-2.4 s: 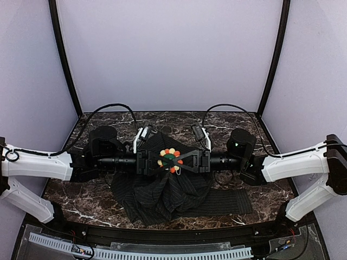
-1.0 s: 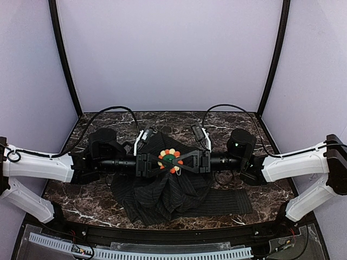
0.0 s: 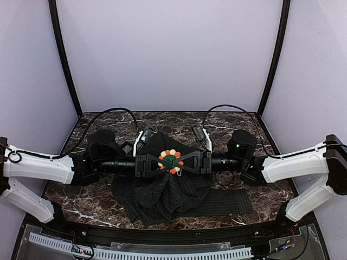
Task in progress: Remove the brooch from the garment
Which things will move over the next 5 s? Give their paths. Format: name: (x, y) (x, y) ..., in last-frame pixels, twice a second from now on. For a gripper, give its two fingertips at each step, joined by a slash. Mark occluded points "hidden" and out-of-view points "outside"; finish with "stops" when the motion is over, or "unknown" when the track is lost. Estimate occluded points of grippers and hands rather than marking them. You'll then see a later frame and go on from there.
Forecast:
flower brooch with orange and yellow petals: (170, 161) (171, 162) (172, 163) (172, 164) (172, 164) (168, 160) (163, 154) (160, 151) stops
left gripper: (171, 164)/(171, 166) (169, 165)/(169, 167) (167, 165)/(167, 167) (167, 164)/(167, 166) (167, 163)/(167, 165) (164, 158)/(164, 160) (161, 152)/(161, 155) (158, 150)/(158, 153) stops
right gripper: (173, 161)/(173, 163) (174, 161)/(174, 164) (175, 162)/(175, 164) (175, 162)/(175, 165) (176, 163)/(176, 165) (176, 152)/(177, 158) (177, 139)/(180, 148) (165, 142)/(167, 154) (163, 146)/(164, 154) stops

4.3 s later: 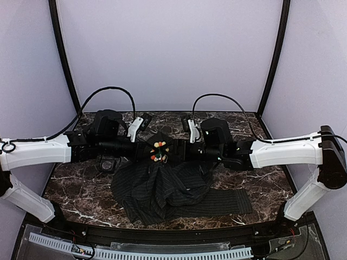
flower brooch with orange and yellow petals: (159, 152) (159, 152) (159, 153) (162, 154) (164, 154) (164, 154) (164, 154) (164, 156) (164, 157) (164, 155) (165, 155)
right gripper: (162, 148)/(163, 153) (163, 148)/(163, 153) (164, 150)/(164, 154) (165, 152)/(165, 155) (165, 154)/(165, 156) (164, 155)/(164, 158) (163, 157)/(163, 159) (163, 158)/(163, 160) (164, 157)/(164, 161) (169, 158)/(169, 161) (169, 157)/(169, 160)

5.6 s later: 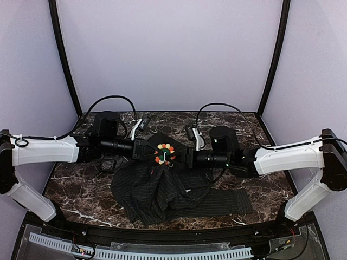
flower brooch with orange and yellow petals: (165, 154) (165, 154) (165, 154) (164, 154) (164, 153) (163, 152) (159, 148) (155, 149) (155, 152) (157, 154) (152, 149)
left gripper: (161, 152)/(160, 154) (161, 152)/(160, 154) (161, 152)/(160, 154) (161, 151)/(160, 154) (161, 151)/(160, 153) (160, 149)/(159, 152) (155, 145)/(155, 148) (152, 147)/(151, 150) (153, 151)/(152, 154) (155, 153)/(154, 155) (151, 148)/(150, 151)
right gripper: (168, 156)/(168, 159) (168, 156)/(168, 158) (168, 155)/(168, 158) (167, 156)/(167, 159) (165, 155)/(165, 158) (168, 157)/(168, 159) (164, 168)/(164, 171) (159, 161)/(159, 164) (161, 155)/(161, 158) (163, 149)/(163, 153) (172, 148)/(172, 151)

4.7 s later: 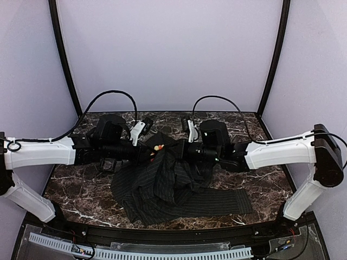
flower brooch with orange and yellow petals: (157, 153) (149, 147) (142, 141) (144, 133) (149, 130) (152, 132) (154, 134) (157, 135) stops
black pinstriped shirt: (171, 183) (172, 182) (172, 181) (177, 175) (183, 170) stops
left gripper: (156, 152)/(155, 155) (148, 146)/(147, 149) (140, 139)/(139, 142) (141, 131)/(141, 134) (146, 129)/(146, 131) (148, 130)/(148, 133) (150, 132)/(150, 134) (152, 134)/(152, 136) stops
right gripper: (164, 147)/(164, 150) (176, 148)/(176, 151) (189, 146)/(189, 149) (202, 122)/(202, 126) (210, 108)/(211, 113) (191, 118)/(192, 122) (172, 128)/(173, 132) (154, 137)/(155, 141) stops

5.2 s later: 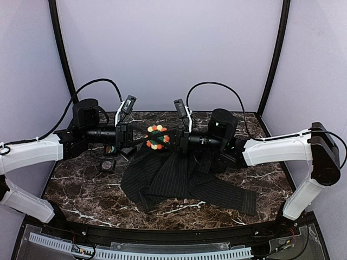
right gripper: (151, 137)/(153, 140) (152, 137)/(153, 141) (153, 137)/(154, 139) (154, 136)/(154, 138) (153, 135)/(153, 137) (152, 133)/(152, 136) (152, 134)/(152, 136) (153, 135)/(154, 138) (155, 136)/(155, 140) (157, 141)/(158, 144) (158, 141)/(159, 144)

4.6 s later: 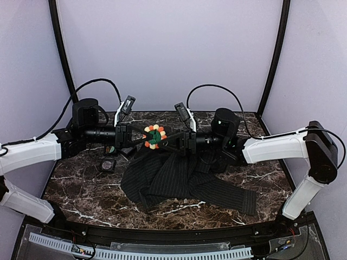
right gripper: (158, 142)/(158, 145) (158, 140)/(159, 143) (158, 140)/(159, 143) (158, 141)/(158, 143) (157, 141)/(158, 143) (157, 141)/(158, 144) (157, 143)/(158, 146) (158, 146)/(159, 150) (157, 147)/(160, 151) (153, 146)/(158, 150) (151, 143)/(153, 146)

